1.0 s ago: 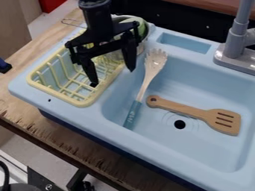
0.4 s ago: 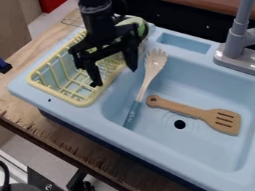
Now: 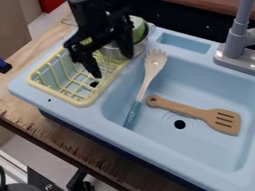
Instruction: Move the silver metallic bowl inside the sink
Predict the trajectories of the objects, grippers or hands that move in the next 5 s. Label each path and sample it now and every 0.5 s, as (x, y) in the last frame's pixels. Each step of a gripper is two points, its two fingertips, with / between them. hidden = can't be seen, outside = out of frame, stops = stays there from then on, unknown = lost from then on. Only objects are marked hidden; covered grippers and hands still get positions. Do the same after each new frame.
silver metal pot with wire handle: (120, 37) (120, 37) (120, 37) (120, 37) (120, 37) (125, 40) (130, 44) (145, 61) (169, 87) (188, 110) (190, 119)
green toy onion half: (129, 31) (129, 31) (129, 31) (129, 31) (129, 31) (133, 34) (137, 37) (154, 57) (180, 87) (201, 113) (202, 124)
black robot gripper: (98, 77)/(129, 58) (98, 60)/(118, 38) (100, 65)/(113, 43) (115, 69)/(120, 46) (116, 65)/(119, 43) (116, 66)/(119, 51) (116, 67)/(119, 59) (124, 81)/(129, 76) (137, 104)/(145, 100) (148, 123)/(158, 120) (148, 126)/(158, 125)

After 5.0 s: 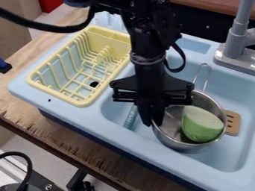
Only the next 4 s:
silver metal pot with wire handle: (190, 119) (197, 127) (200, 129) (203, 132) (205, 133) stops
green toy onion half: (202, 124) (208, 133) (211, 138) (212, 141) (213, 144) stops
black robot gripper: (148, 126)/(158, 125) (154, 133)/(165, 134) (153, 135)/(170, 135) (150, 135)/(175, 135) (140, 128)/(180, 128) (134, 114)/(175, 108) (127, 99)/(164, 88) (116, 70)/(154, 62) (109, 53)/(147, 46)

